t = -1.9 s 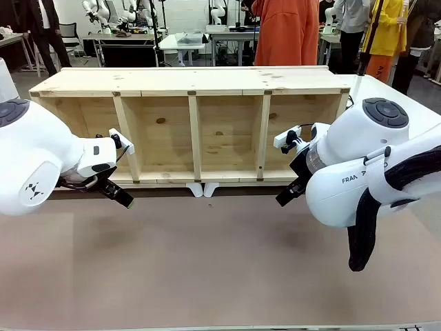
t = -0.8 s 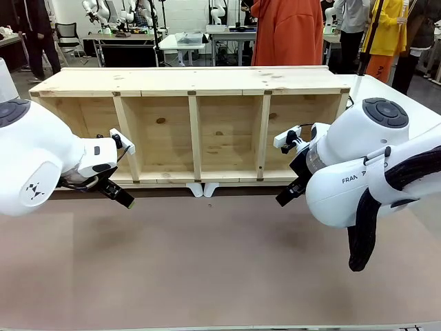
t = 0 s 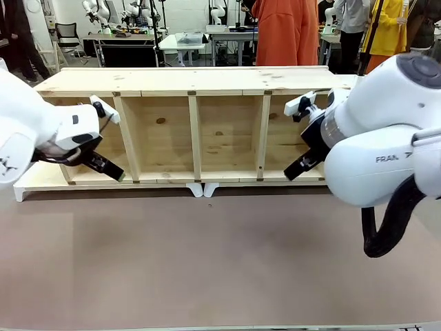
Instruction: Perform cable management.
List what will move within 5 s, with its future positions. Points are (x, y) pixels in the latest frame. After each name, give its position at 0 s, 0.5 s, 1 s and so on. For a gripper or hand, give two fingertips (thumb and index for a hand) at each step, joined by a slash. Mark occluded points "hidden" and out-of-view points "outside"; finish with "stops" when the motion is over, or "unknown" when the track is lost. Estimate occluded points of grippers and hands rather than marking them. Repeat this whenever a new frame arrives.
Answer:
black power cable with plug: hidden hidden hidden (352, 101) (356, 91) (350, 105) (271, 81) hidden (123, 61) hidden hidden
human hand: outside outside outside outside (368, 61)/(369, 70) (311, 65)/(312, 72) outside outside (123, 63)/(125, 67) outside outside
robot's left gripper: (122, 179)/(98, 164) (91, 145)/(61, 128) (54, 121)/(15, 106) (51, 122)/(10, 108) stops
robot's right gripper: (314, 160)/(288, 177) (337, 131)/(306, 148) (368, 109)/(330, 126) (371, 112)/(332, 128) stops

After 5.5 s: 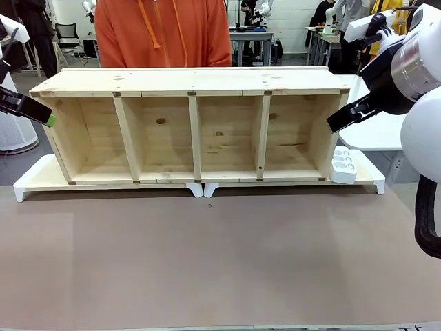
black power cable with plug: hidden hidden hidden (159, 197) (157, 200) (154, 205) (153, 209) (150, 209) stops

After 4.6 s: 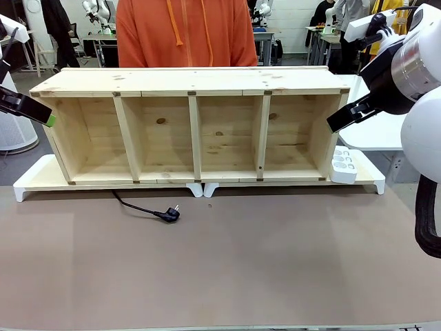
robot's right gripper: (370, 112)/(332, 128) (370, 112)/(332, 128) (342, 116)/(308, 135) (280, 118)/(254, 140) (235, 131)/(213, 155) (201, 146)/(182, 170) (185, 159)/(167, 183) (173, 166)/(155, 189) (173, 163)/(155, 187) (172, 167)/(154, 190) (155, 181)/(143, 201)

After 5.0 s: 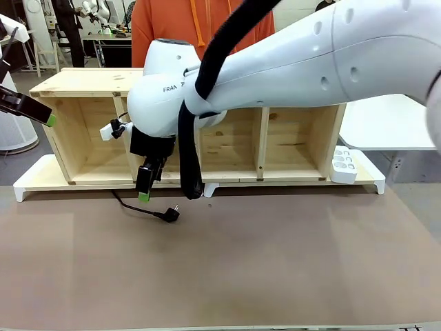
robot's right gripper: (155, 181)/(143, 201) (155, 196)/(142, 214) (159, 205)/(149, 224) (162, 203)/(156, 224) (166, 203)/(157, 224) (163, 203)/(154, 223) (166, 207)/(158, 225) (164, 212)/(161, 220) (161, 213)/(160, 215) stops

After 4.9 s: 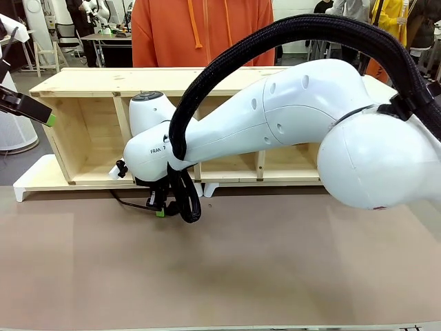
black power cable with plug: (145, 206) (145, 206) (145, 205) (152, 201) (168, 200) (178, 203) (185, 207) hidden hidden hidden (220, 207)
robot's right gripper: (162, 212)/(160, 216) (162, 212)/(160, 215) (162, 211)/(160, 215) (166, 206)/(164, 209) (185, 206)/(182, 210) (194, 210)/(190, 215) (203, 209)/(199, 214) (217, 212)/(211, 218) (218, 214)/(213, 219) (219, 215)/(214, 221) (252, 221)/(246, 225)

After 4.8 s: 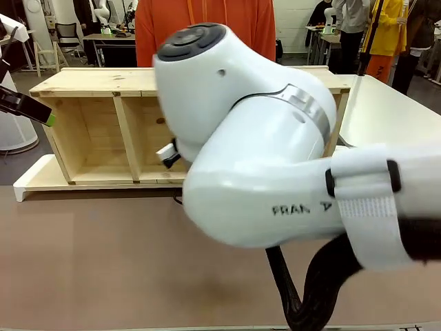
black power cable with plug: (207, 211) (240, 202) (273, 192) (293, 183) (294, 171) (295, 166) (294, 164) (294, 163) (295, 161) (295, 157) (295, 161)
robot's right gripper: (233, 223)/(228, 228) (288, 215)/(282, 219) (346, 210)/(338, 212) (363, 191)/(355, 192) (372, 169)/(364, 170) (383, 155)/(376, 156) (379, 151)/(372, 151) (377, 151)/(370, 152) (379, 150)/(372, 150) (380, 137)/(374, 138) (368, 129)/(362, 130)

